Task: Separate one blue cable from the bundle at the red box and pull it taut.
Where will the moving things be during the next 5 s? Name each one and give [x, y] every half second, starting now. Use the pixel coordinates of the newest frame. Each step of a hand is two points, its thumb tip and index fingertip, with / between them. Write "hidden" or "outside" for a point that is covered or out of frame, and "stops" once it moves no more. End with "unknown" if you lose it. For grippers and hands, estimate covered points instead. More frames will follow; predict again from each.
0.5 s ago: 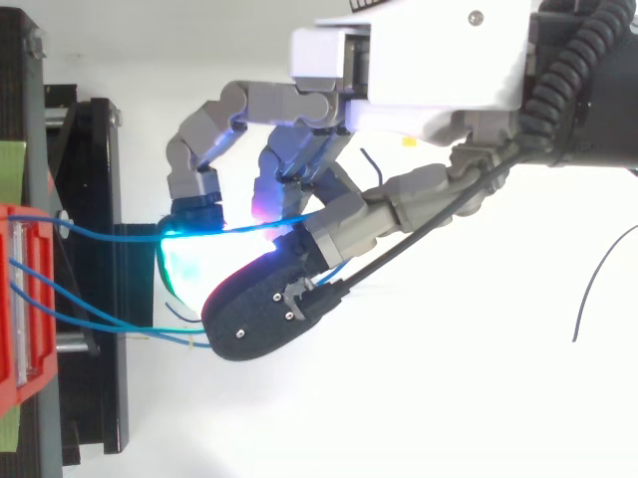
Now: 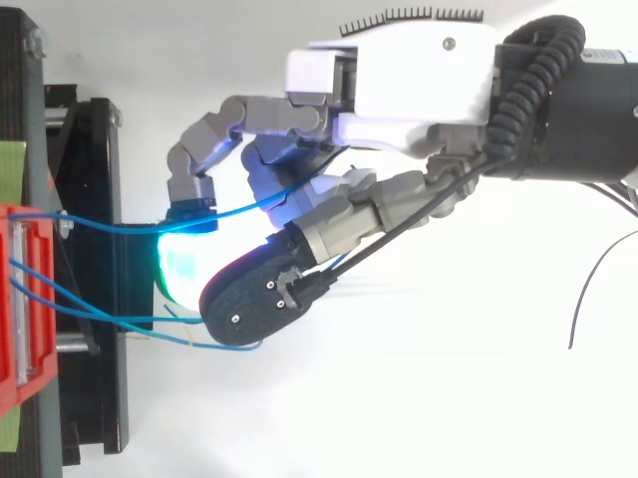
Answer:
blue cable: [197, 221] [200, 208] [203, 195] [197, 180] [191, 175] [193, 164] [192, 138] [193, 115] [193, 108] [195, 125] [196, 146]
blue cable with curved end: [193, 321] [190, 296] [187, 271] [183, 281] [180, 306] [177, 302] [175, 298] stops
five-fingered robot hand: [207, 319]/[193, 307] [209, 303]/[194, 290] [211, 288]/[195, 273] [190, 275]/[177, 263] [172, 269]/[164, 262] [183, 236]/[175, 239] [181, 195]/[174, 212] [180, 141]/[177, 169] [185, 116]/[183, 151] [180, 140]/[176, 168] [171, 175]/[167, 192]

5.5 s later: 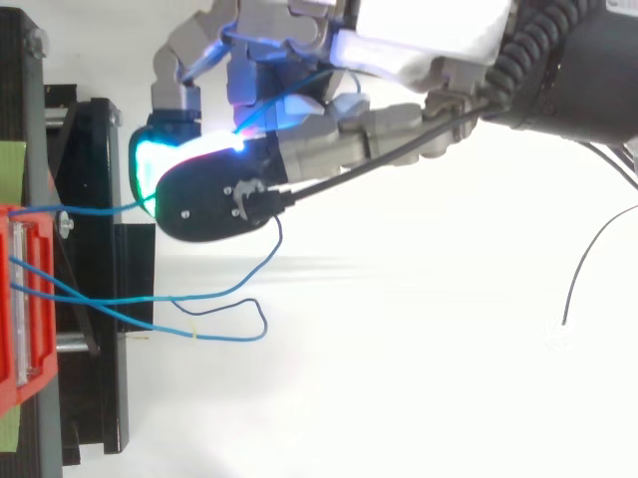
blue cable: [197, 167] [195, 230] [206, 265] [230, 283] [245, 283] [247, 277] stops
blue cable with curved end: [174, 298] [173, 301] [173, 303] [176, 324] [177, 340] stops
blue cable with yellow tie: [165, 331] [165, 330] [163, 340] [145, 372] [134, 386] stops
five-fingered robot hand: [162, 209]/[158, 216] [173, 269]/[166, 274] [205, 297]/[196, 300] [288, 308]/[272, 305] [344, 306]/[318, 304] [353, 301]/[323, 300] stops

